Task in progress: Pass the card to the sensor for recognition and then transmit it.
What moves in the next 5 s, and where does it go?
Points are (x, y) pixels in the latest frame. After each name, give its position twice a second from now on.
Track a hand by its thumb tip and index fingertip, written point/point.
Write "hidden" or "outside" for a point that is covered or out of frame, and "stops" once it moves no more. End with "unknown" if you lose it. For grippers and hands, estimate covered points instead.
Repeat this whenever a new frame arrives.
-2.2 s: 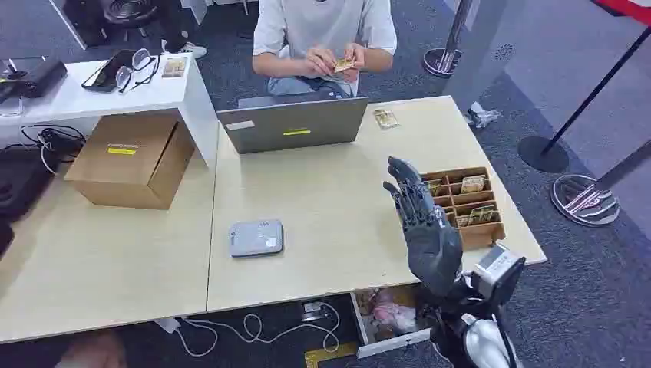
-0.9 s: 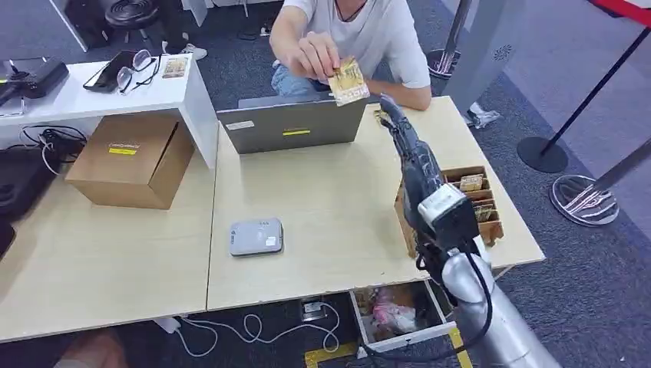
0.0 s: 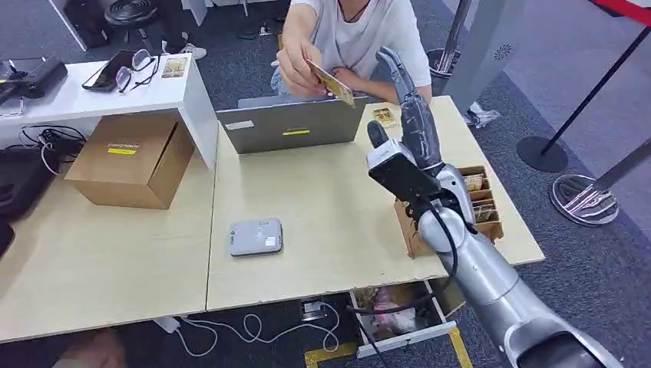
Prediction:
yellow printed card: (331, 83) (342, 89) (338, 106) (333, 117) (339, 125) (346, 132) (351, 136) (354, 134) (354, 131) (354, 128) (344, 151)
robot hand: (373, 124)/(379, 53) (360, 138)/(382, 53) (344, 148)/(370, 64) (342, 143)/(358, 67) (353, 146)/(353, 71) (362, 153)/(353, 81) (365, 155)/(358, 101) (367, 147)/(360, 117) (367, 140)/(363, 119) (366, 134)/(365, 120) (355, 154)/(353, 142)
human hand on the left: (314, 79)/(319, 70) (325, 85)/(331, 72) (320, 100)/(328, 94) (315, 107)/(326, 103) (321, 111)/(332, 109) (327, 116)/(339, 114) (332, 123)/(342, 120) (324, 117)/(332, 115) (297, 94)/(299, 96) (269, 71)/(265, 76) (256, 78)/(249, 84)

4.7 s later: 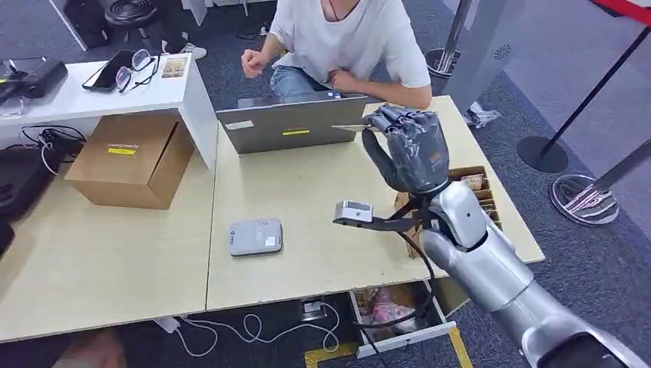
yellow printed card: (354, 127) (337, 168) (325, 186) (316, 196) (299, 198) (266, 208) (238, 211) (233, 214) (255, 204) (276, 194) (288, 190)
robot hand: (366, 131)/(366, 121) (348, 170)/(344, 157) (339, 185)/(337, 170) (330, 193)/(329, 176) (311, 195)/(313, 178) (280, 201)/(278, 185) (249, 206)/(248, 189) (242, 205)/(246, 197) (263, 197)/(267, 189) (284, 189)/(288, 181) (295, 186)/(300, 178)
human hand on the left: (258, 62)/(252, 68) (254, 89)/(246, 95) (259, 93)/(250, 97) (255, 89)/(245, 94) (256, 91)/(246, 94) (254, 94)/(244, 97) (246, 90)/(235, 93) (230, 86)/(224, 87) (228, 107)/(223, 113) (226, 129)/(223, 139) (230, 160)/(225, 177)
human hand on the right: (339, 72)/(330, 79) (339, 75)/(330, 81) (344, 81)/(336, 87) (345, 82)/(337, 88) (346, 82)/(338, 88) (347, 84)/(339, 90) (348, 85)/(340, 91) stops

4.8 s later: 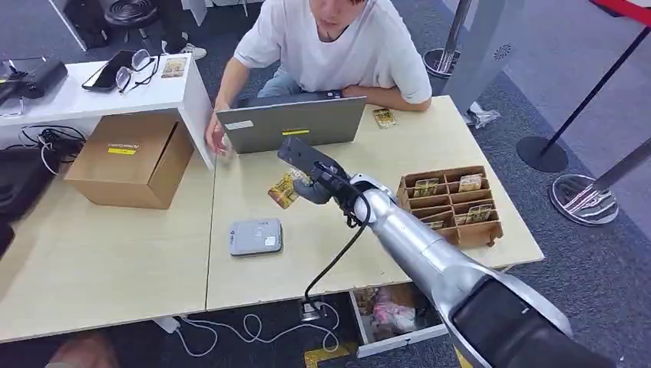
yellow printed card: (289, 188) (287, 193) (285, 200) (283, 217) (280, 233) (279, 245) (280, 254) (295, 248) (302, 247) (301, 251) (291, 257)
grey card reader: (255, 238) (257, 238) (260, 239) (269, 241) (278, 242) (281, 243) (280, 242) (283, 247) (283, 250) (280, 251) (276, 253)
robot hand: (296, 184)/(301, 176) (294, 189)/(299, 180) (291, 197)/(297, 187) (289, 213)/(294, 204) (287, 230)/(290, 221) (286, 242)/(290, 233) (287, 250)/(292, 241) (301, 247)/(306, 238) (308, 247)/(312, 238) (307, 249)/(311, 240) (299, 252)/(303, 242)
human hand on the left: (225, 142)/(223, 155) (238, 186)/(227, 210) (247, 219)/(229, 252) (233, 208)/(221, 234) (220, 198)/(212, 216) (235, 204)/(224, 222) (269, 223)/(250, 245) (261, 221)/(255, 238) (233, 193)/(229, 209) (234, 108)/(227, 120) (270, 74)/(265, 82)

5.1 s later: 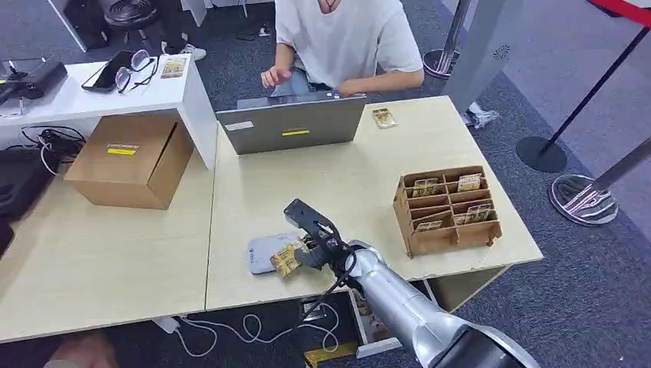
yellow printed card: (289, 258) (281, 262) (255, 235) (241, 182) (269, 115) (303, 69) (309, 61) (312, 56) (336, 44) (396, 65) (430, 129)
robot hand: (297, 253)/(301, 243) (289, 258)/(294, 246) (266, 229)/(269, 216) (254, 178)/(257, 162) (281, 114)/(282, 95) (309, 71)/(315, 48) (315, 67)/(315, 47) (318, 69)/(313, 46) (307, 84)/(305, 35) (286, 94)/(301, 13) (290, 91)/(301, 16)
human hand on the left: (278, 78)/(274, 85) (302, 86)/(296, 96) stops
human hand on the right: (345, 84)/(339, 93) (372, 23)/(355, 45) (370, 39)/(348, 53) (368, 50)/(340, 63) (361, 52)/(336, 70) (334, 67)/(315, 77) (318, 61)/(298, 65) (309, 58)/(288, 58) (333, 48)/(318, 47) (389, 69)/(389, 71) (430, 123)/(427, 138)

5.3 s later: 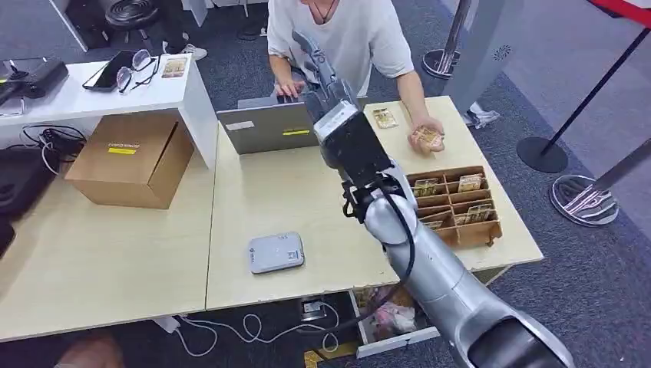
yellow printed card: (427, 138) (414, 145) (404, 149) hidden (393, 139) (390, 134) (389, 131) (388, 127) (386, 123) (384, 119) (384, 118)
robot hand: (308, 98)/(295, 34) (328, 154)/(321, 82) (346, 196)/(347, 118) (356, 196)/(375, 122) (368, 209)/(386, 141) (387, 224)/(407, 161) (396, 239)/(414, 177) (402, 237)/(416, 177) (418, 230)/(422, 170) (433, 224)/(427, 164) (450, 237)/(437, 176)
human hand on the right: (438, 129)/(425, 148) (424, 141)/(407, 153) (412, 148)/(393, 154) (405, 141)/(388, 150) (392, 136)/(381, 145) (386, 136)/(375, 139) (384, 133)/(374, 137) (381, 130)/(375, 137) (377, 126)/(375, 137) (372, 121)/(374, 137) (370, 120)/(374, 137)

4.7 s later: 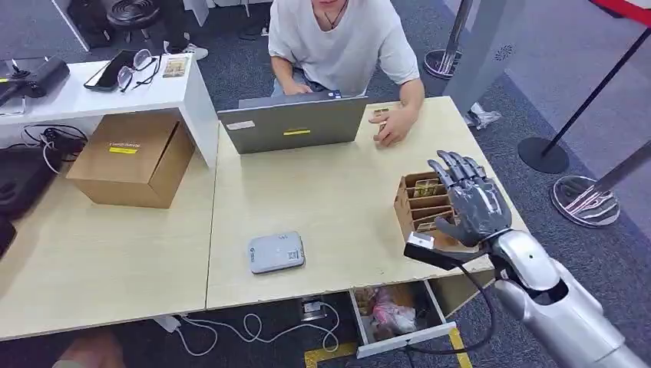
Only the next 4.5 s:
robot hand: (438, 222)/(429, 162) (455, 244)/(441, 184) (467, 258)/(448, 197) (456, 244)/(436, 186) (449, 245)/(426, 189) (444, 244)/(424, 197) (441, 239)/(426, 206) (438, 235)/(428, 215) (437, 237)/(425, 213) (437, 243)/(418, 204)

